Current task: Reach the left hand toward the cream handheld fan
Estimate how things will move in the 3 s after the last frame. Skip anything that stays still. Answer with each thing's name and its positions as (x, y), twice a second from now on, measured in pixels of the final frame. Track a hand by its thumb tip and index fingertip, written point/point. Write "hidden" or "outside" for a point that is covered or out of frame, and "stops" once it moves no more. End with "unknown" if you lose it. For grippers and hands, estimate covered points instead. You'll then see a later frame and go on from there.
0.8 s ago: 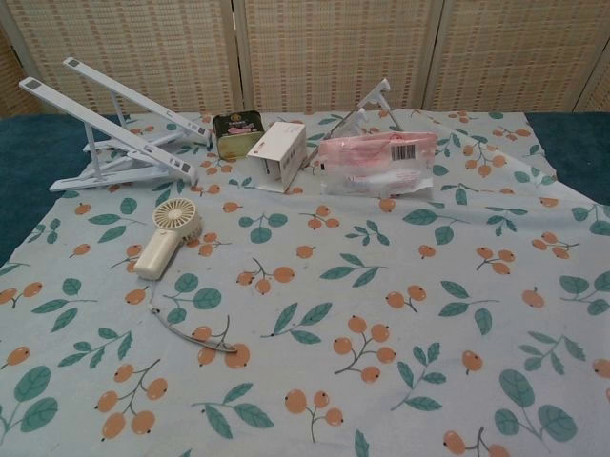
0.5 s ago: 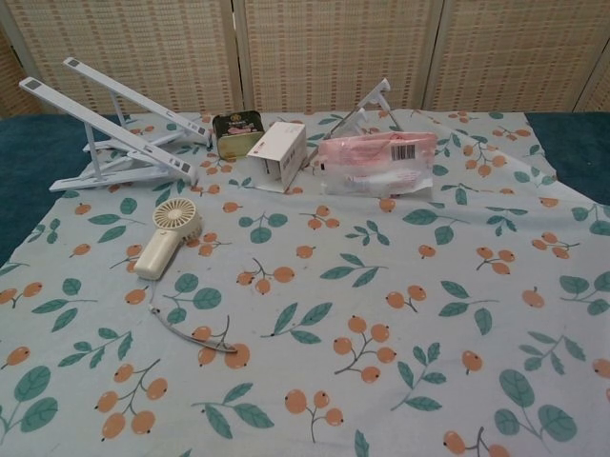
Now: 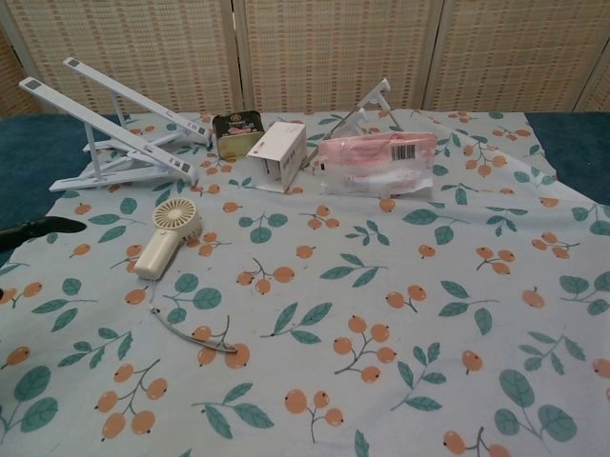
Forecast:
left robot hand: (2, 290)/(86, 227) (67, 272)/(135, 229) (104, 262)/(163, 229) (109, 262)/(167, 228) (108, 265)/(165, 230) (91, 248)/(152, 202) (63, 217)/(132, 153)

